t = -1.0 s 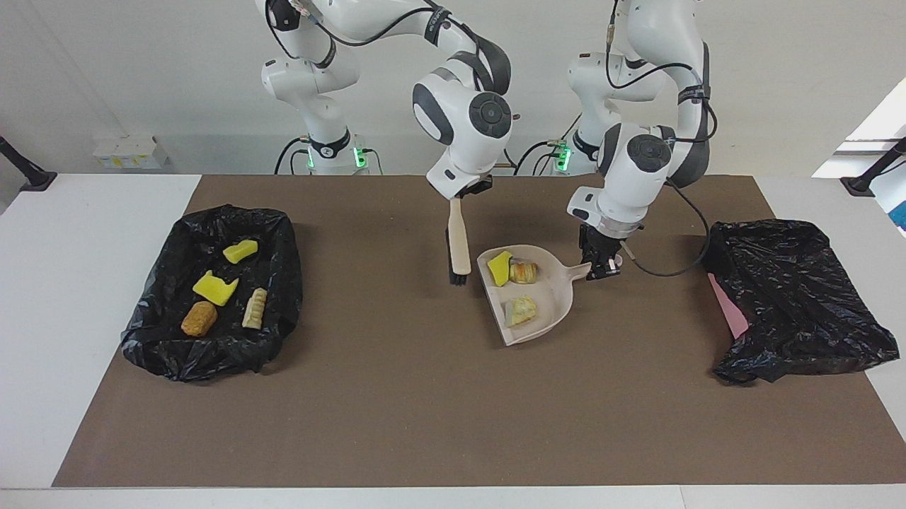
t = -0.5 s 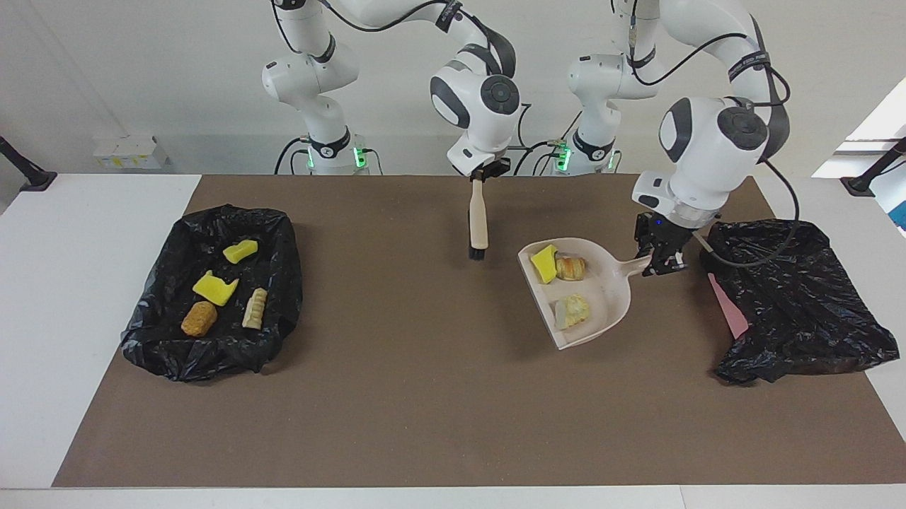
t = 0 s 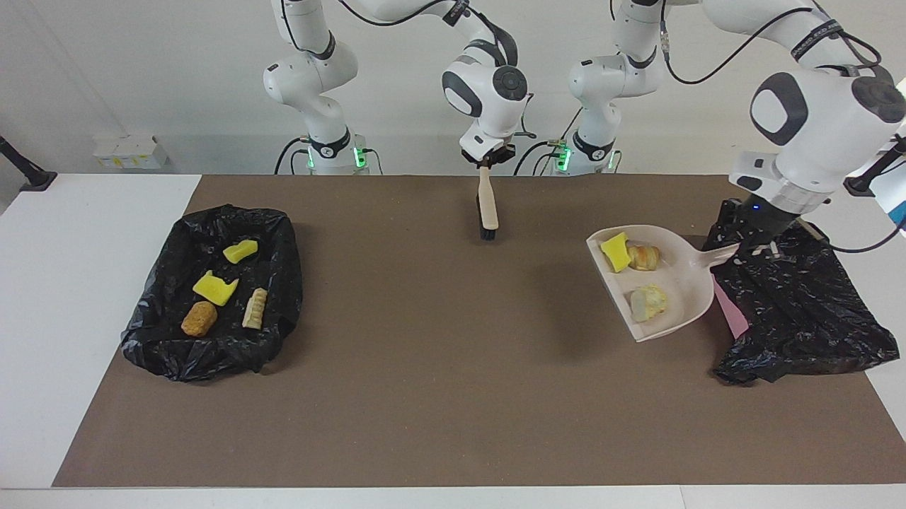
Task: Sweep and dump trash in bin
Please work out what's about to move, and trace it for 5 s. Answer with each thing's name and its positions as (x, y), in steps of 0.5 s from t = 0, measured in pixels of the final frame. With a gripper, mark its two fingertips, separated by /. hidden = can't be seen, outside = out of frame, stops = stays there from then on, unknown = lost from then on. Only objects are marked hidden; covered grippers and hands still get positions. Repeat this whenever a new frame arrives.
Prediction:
beige dustpan: (655, 279) (754, 276) (823, 276) (849, 276) (867, 261) (859, 250) (831, 253) (750, 273) (675, 286) (611, 283) (551, 287)
yellow sponge wedge: (616, 252) (710, 252) (772, 257) (774, 272) (752, 287) (752, 287) (752, 287) hidden (752, 287) stops
small brown croissant: (643, 257) (737, 255) (801, 255) (805, 265) (783, 277) stops
pale ridged pastry: (648, 303) (753, 298) (816, 296) (810, 306) (770, 318) stops
robot's left gripper: (725, 252)/(734, 265) (820, 243)/(832, 255) outside outside outside outside outside (803, 209)/(818, 219) (707, 220)/(723, 227) (617, 217)/(633, 220) (557, 218)/(572, 220)
robot's right gripper: (479, 167)/(487, 167) (476, 170)/(485, 170) (474, 171)/(483, 171) (470, 171)/(486, 170) (468, 177)/(489, 176) (424, 212)/(458, 215) (350, 207)/(394, 212) (312, 181)/(359, 188) (270, 167)/(319, 174) (254, 159)/(303, 165) (253, 158)/(302, 164)

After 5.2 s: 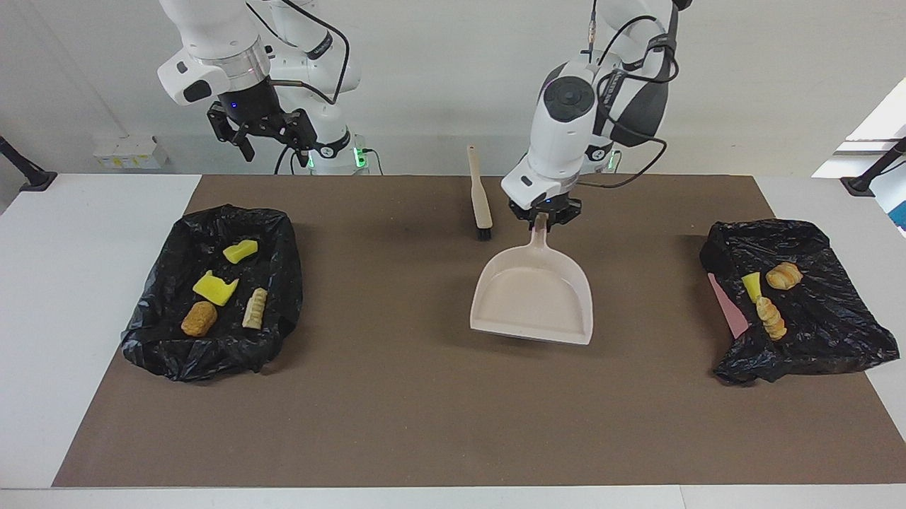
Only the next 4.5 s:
beige dustpan: (532, 290) (495, 315) stops
robot's left gripper: (532, 229)/(546, 230) (484, 260)/(498, 261) (482, 265)/(499, 265) (498, 269)/(537, 267) (561, 270)/(602, 269) (633, 253)/(677, 258) (665, 225)/(713, 228) (678, 194)/(727, 197) (681, 189)/(731, 192) (685, 187)/(735, 190)

